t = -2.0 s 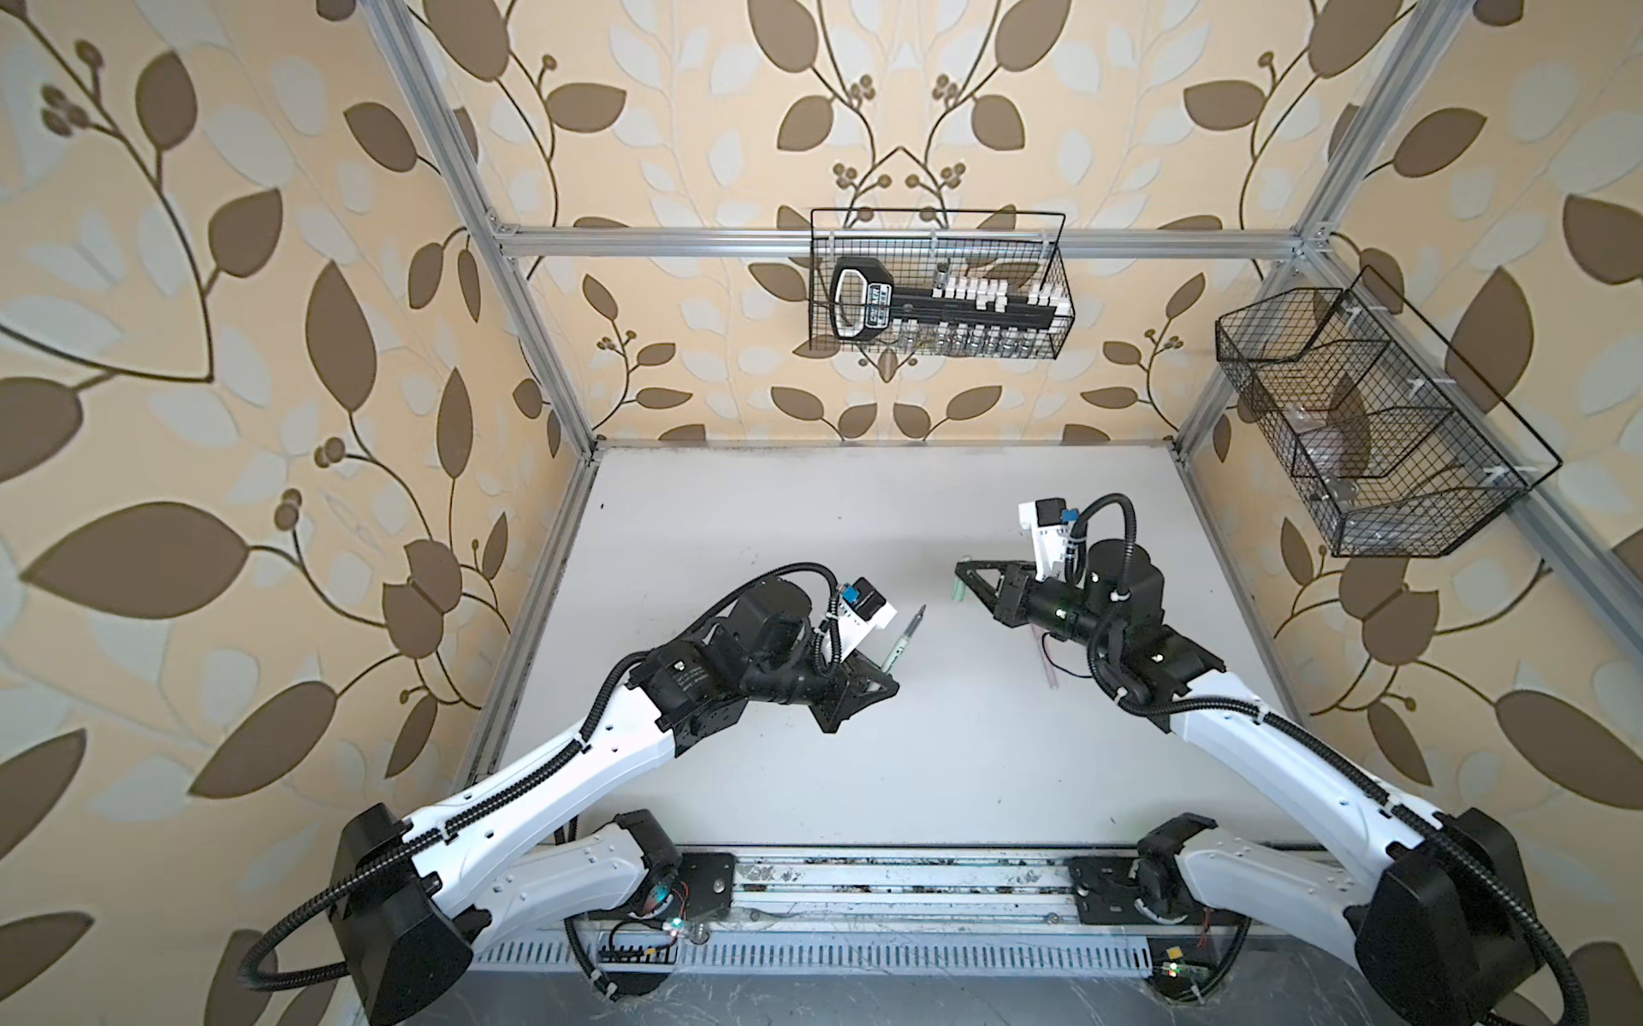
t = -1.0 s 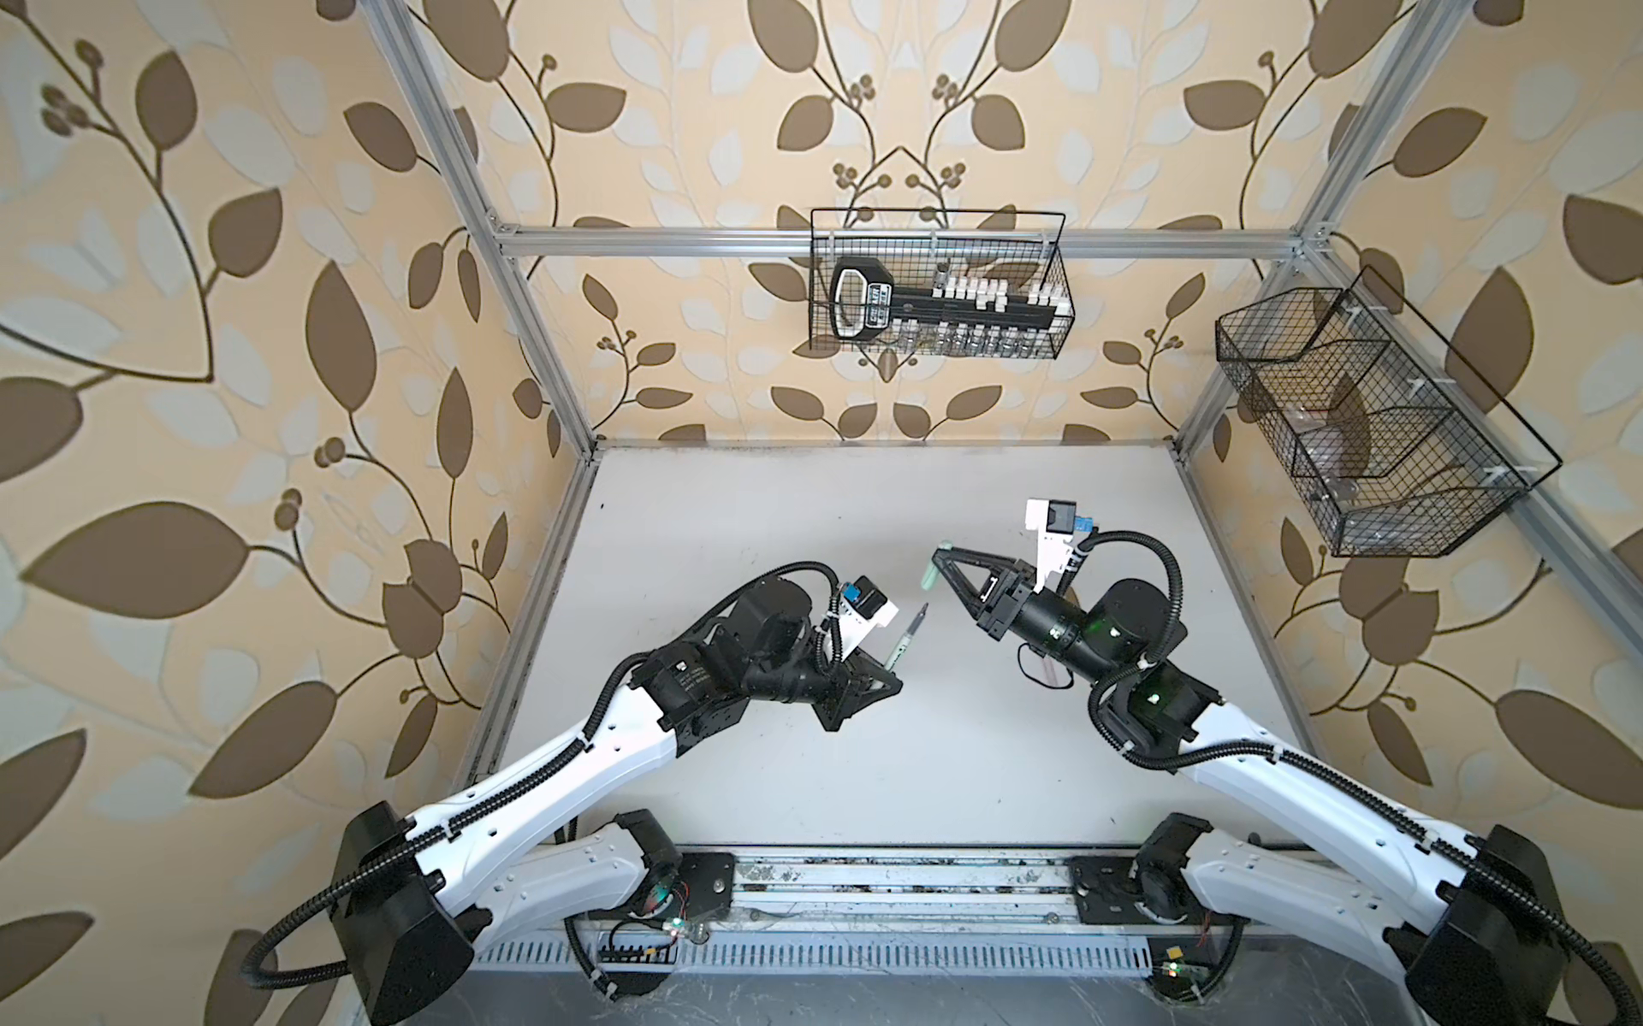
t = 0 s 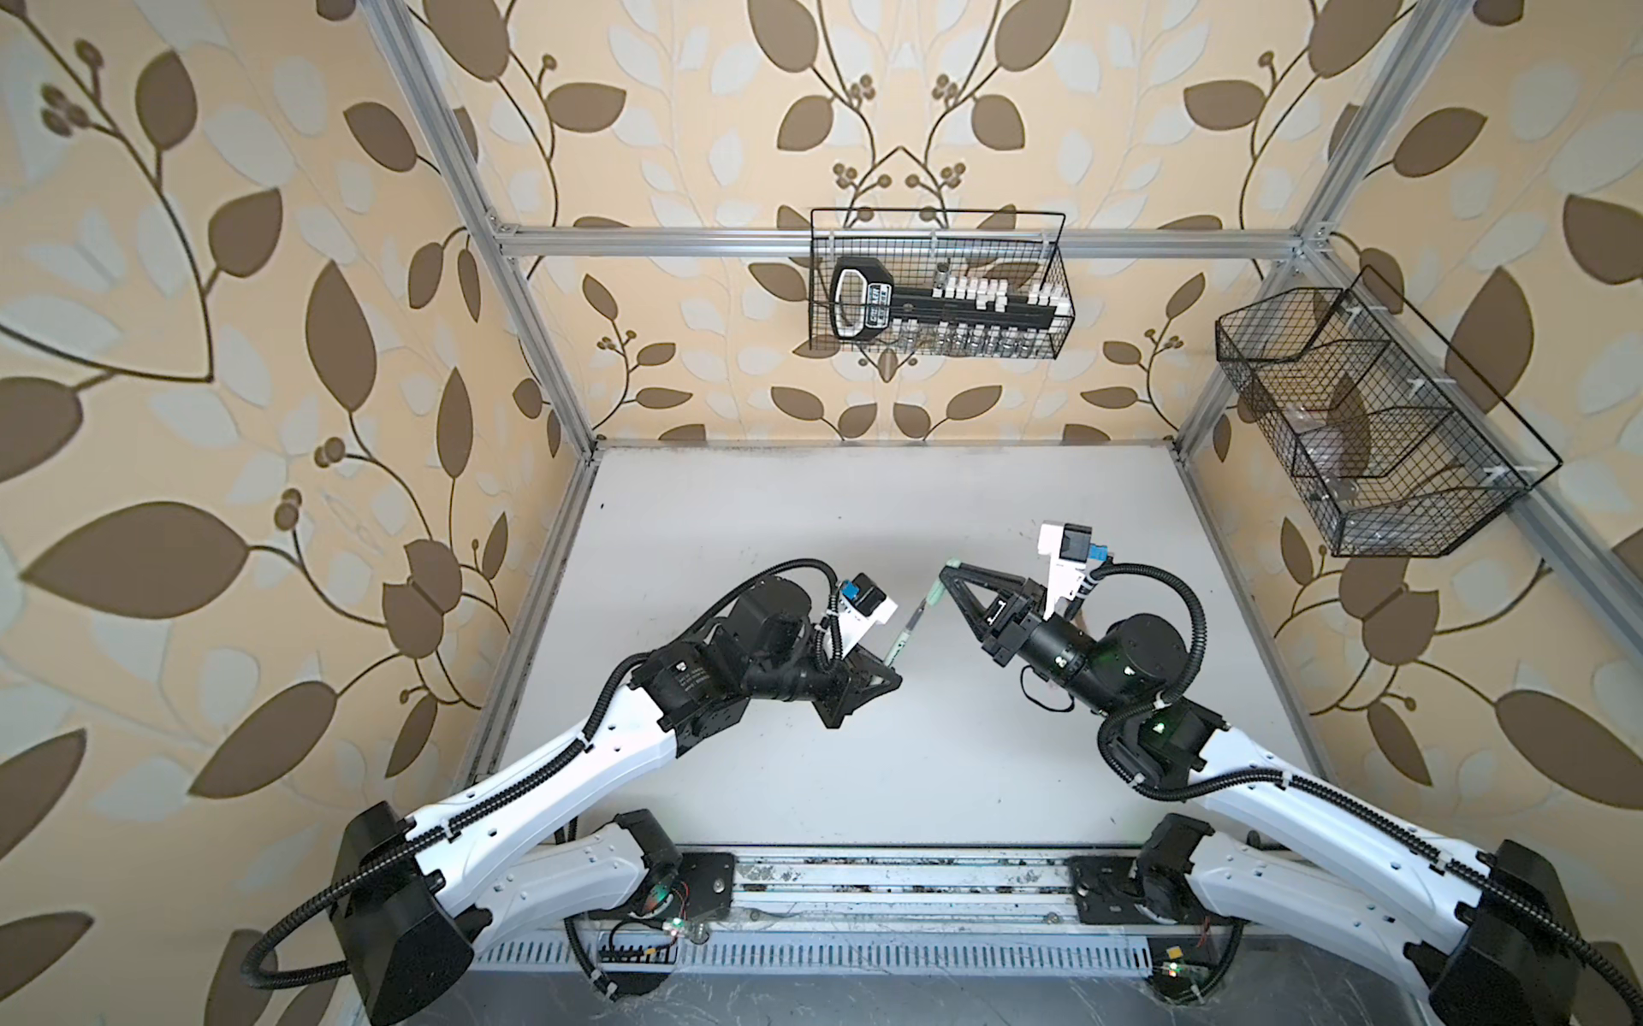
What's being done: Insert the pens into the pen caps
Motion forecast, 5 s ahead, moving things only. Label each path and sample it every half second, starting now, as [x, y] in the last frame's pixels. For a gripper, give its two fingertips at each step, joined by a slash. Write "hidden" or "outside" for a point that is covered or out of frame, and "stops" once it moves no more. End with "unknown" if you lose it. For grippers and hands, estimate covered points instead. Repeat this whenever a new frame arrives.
green pen cap: [940, 585] [936, 585] [933, 586] [957, 566] [967, 553] [930, 578] [937, 588] [942, 603] [935, 603] stops
robot's right gripper: [944, 571]/[947, 568] [939, 570]/[943, 567] [935, 574]/[939, 570] [952, 553]/[955, 550] [976, 540]/[981, 534] [929, 567]/[934, 560] [936, 582]/[940, 573] [944, 595]/[948, 586] [938, 598]/[941, 590] stops

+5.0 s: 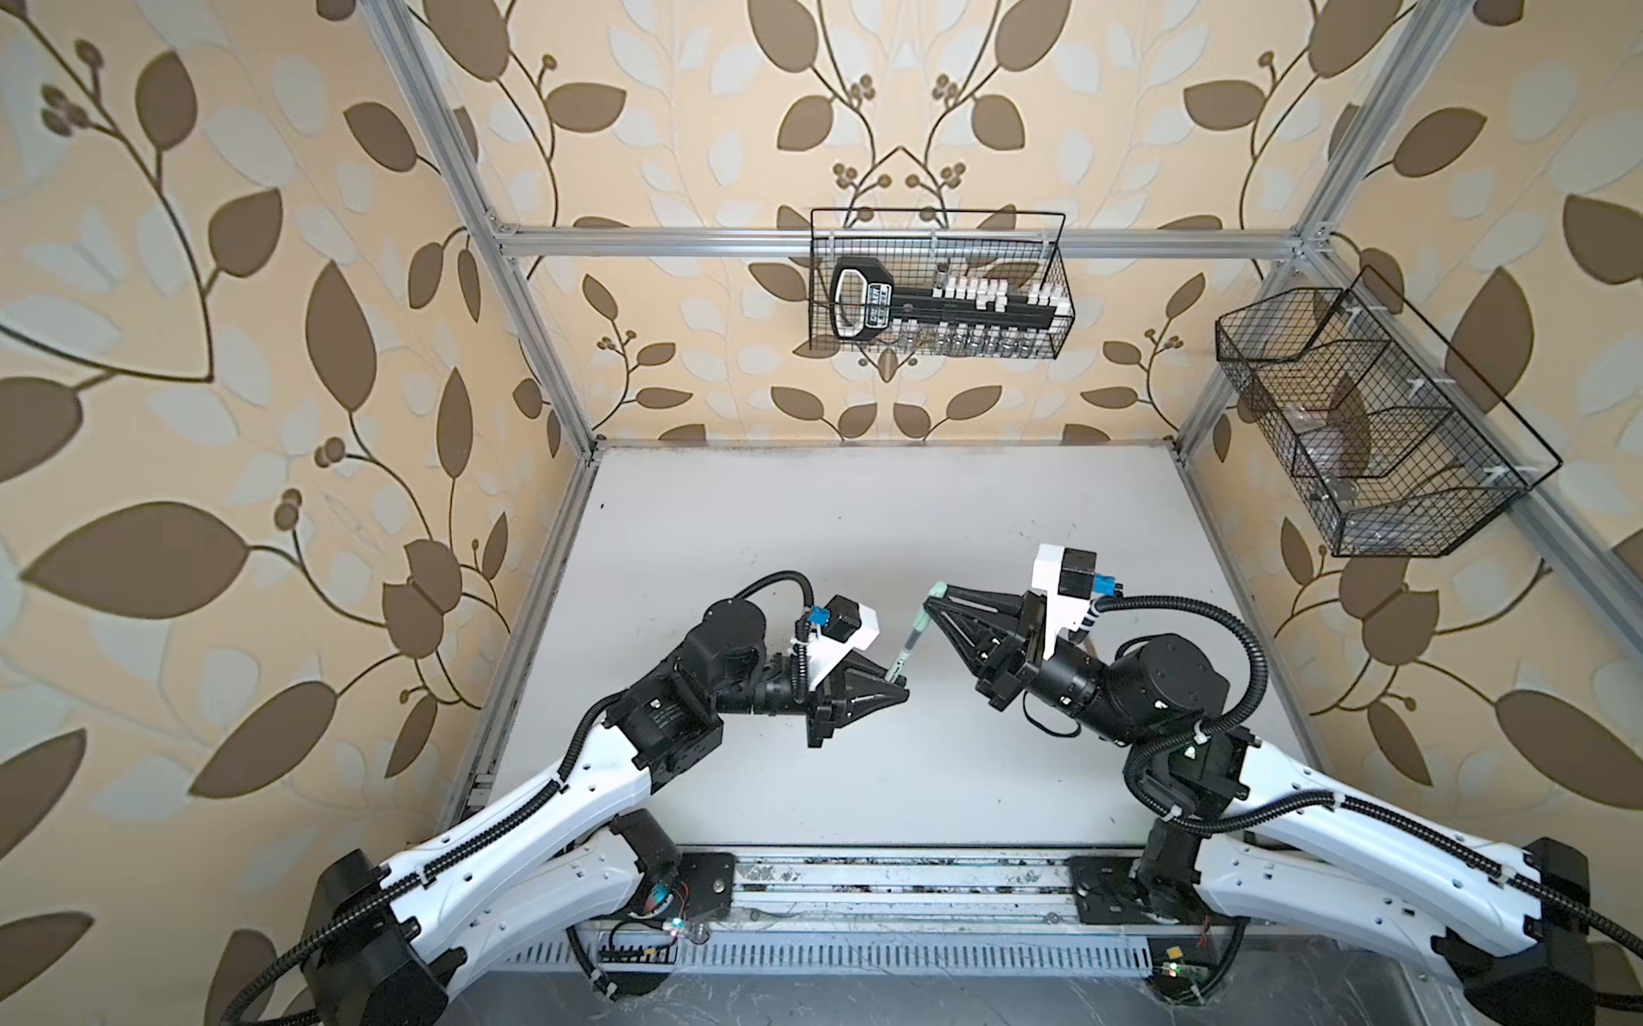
green pen: [906, 649] [906, 646] [904, 649] [905, 644] [910, 641] [913, 627] [922, 618] [923, 620] [926, 618] [929, 603] [929, 603]
green pen cap: [929, 608] [929, 605] [923, 603] [932, 603] [934, 609] [930, 601] [937, 595] [939, 595] [941, 592] [942, 580] [945, 577]
robot's left gripper: [905, 685]/[907, 693] [904, 682]/[906, 689] [903, 684]/[905, 691] [904, 676]/[906, 683] [909, 669]/[911, 676] [911, 663]/[913, 670] [916, 657]/[918, 664] [916, 658]/[918, 665] [918, 660]/[920, 667] [920, 645]/[922, 652] [923, 642]/[925, 649]

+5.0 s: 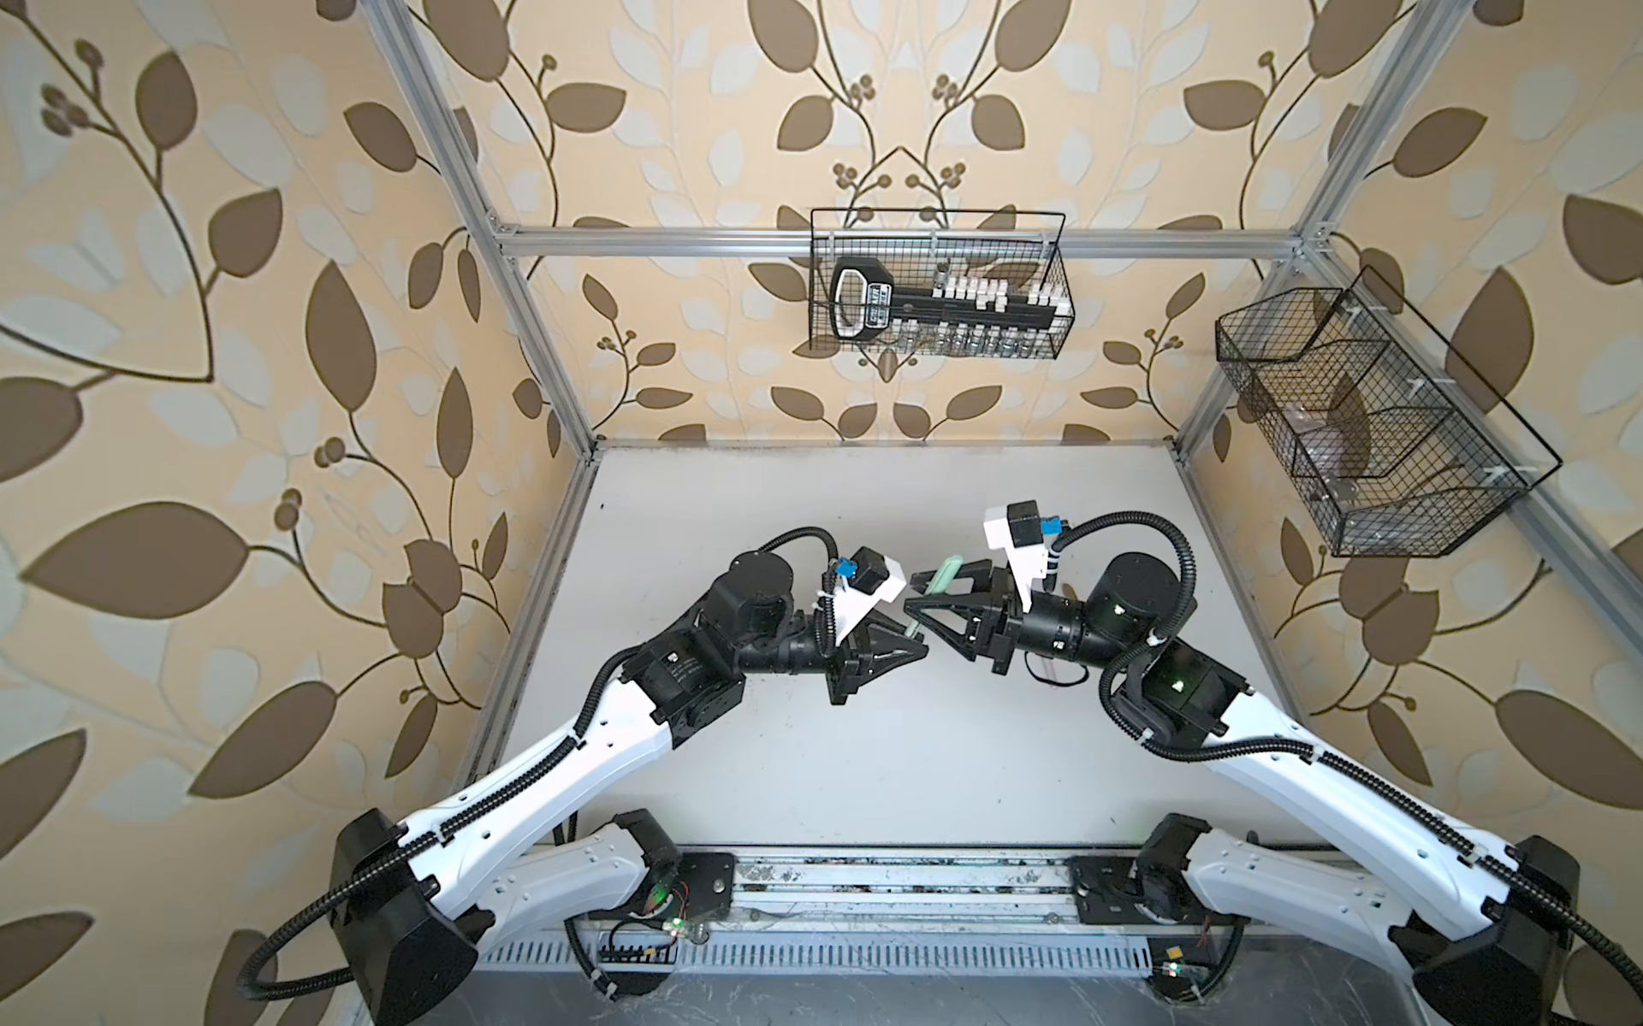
robot's left gripper: [923, 642]/[925, 649] [921, 638]/[926, 651] [893, 608]/[920, 652] [914, 624]/[928, 647] stops
robot's right gripper: [907, 603]/[912, 582] [907, 594]/[908, 590] [925, 573]/[926, 570] [917, 576]/[918, 574] [919, 576]/[921, 573] [920, 577]/[921, 574] [928, 591]/[939, 572] [958, 572]/[971, 556] [948, 554]/[959, 538] [947, 543]/[949, 540] [939, 545]/[940, 543]

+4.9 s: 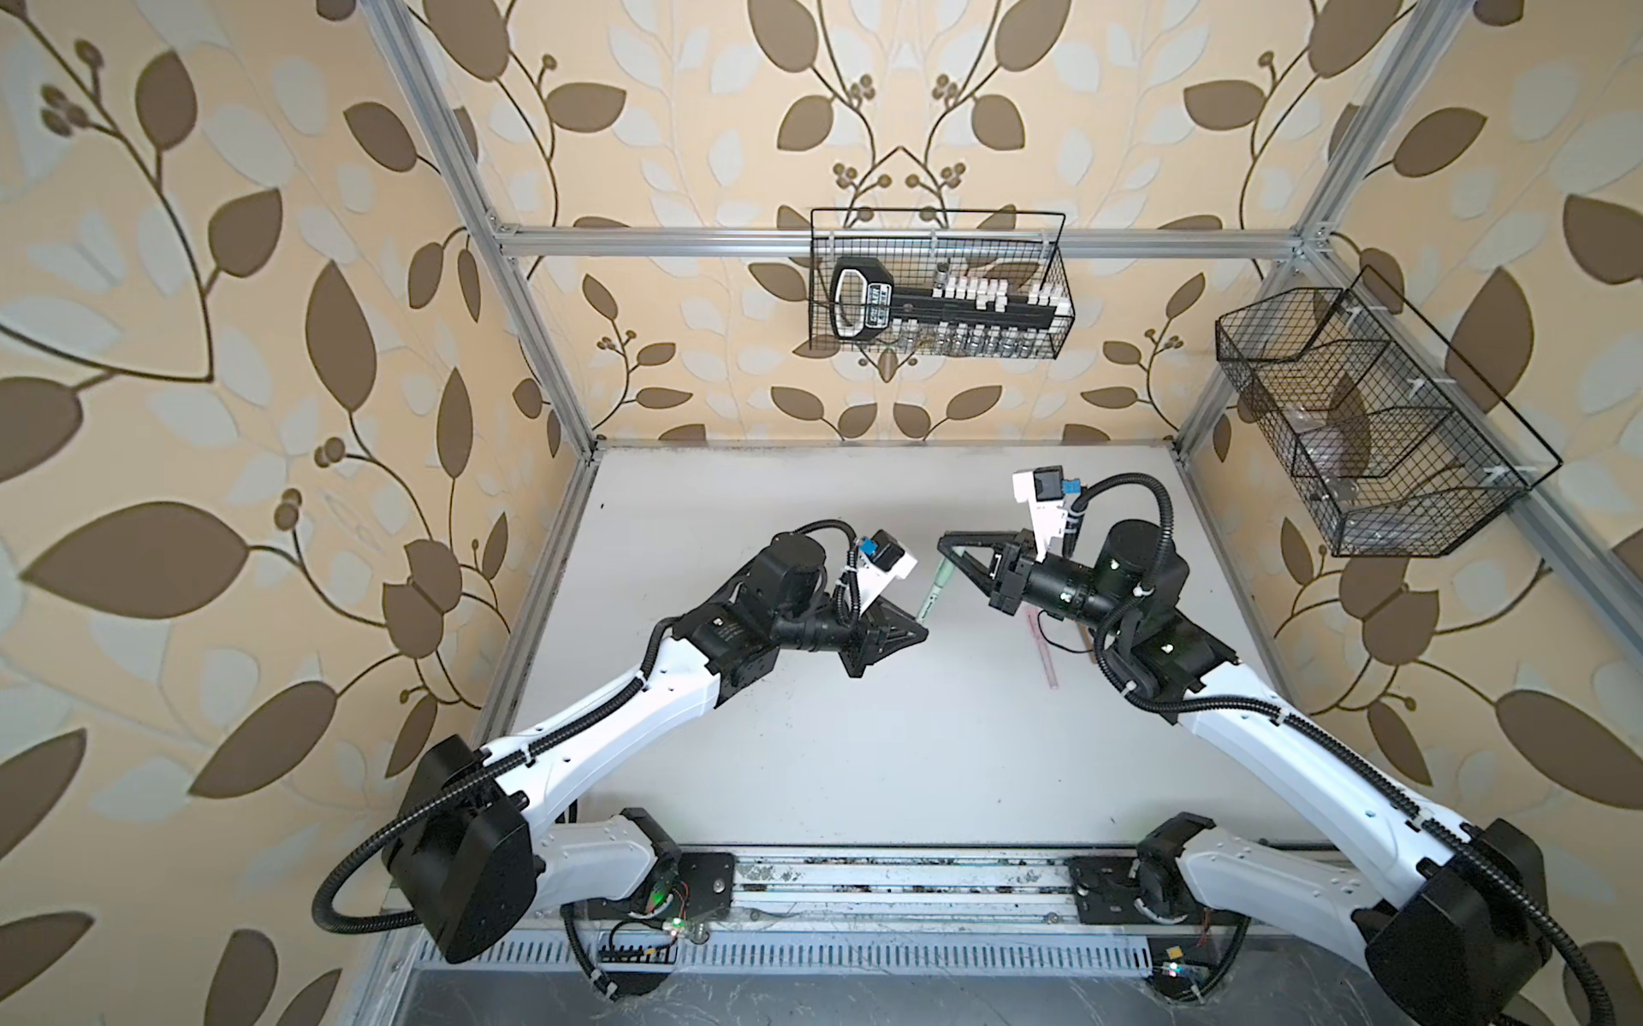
green pen: [937, 587] [930, 584] [922, 580] [928, 578] [939, 596] [968, 623] [970, 671] [981, 683] stops
green pen cap: [950, 559] [945, 559] [938, 557] [947, 557] [959, 564] [979, 589] [969, 638] [976, 652] stops
robot's left gripper: [920, 624]/[923, 629] [909, 619]/[913, 623] [903, 614]/[906, 618] [899, 612]/[902, 616] [876, 557]/[906, 583] [761, 540]/[827, 558] [677, 601]/[751, 598] [668, 611]/[741, 606] [665, 610]/[737, 604] [596, 633]/[661, 610] [627, 617]/[688, 600]
robot's right gripper: [940, 544]/[942, 543] [935, 546]/[937, 545] [927, 545]/[930, 545] [930, 546]/[932, 546] [951, 543]/[953, 543] [968, 568]/[971, 568] [959, 623]/[963, 623] [966, 638]/[971, 638] [962, 629]/[986, 629] [1086, 573]/[1129, 580] [1106, 604]/[1168, 619]

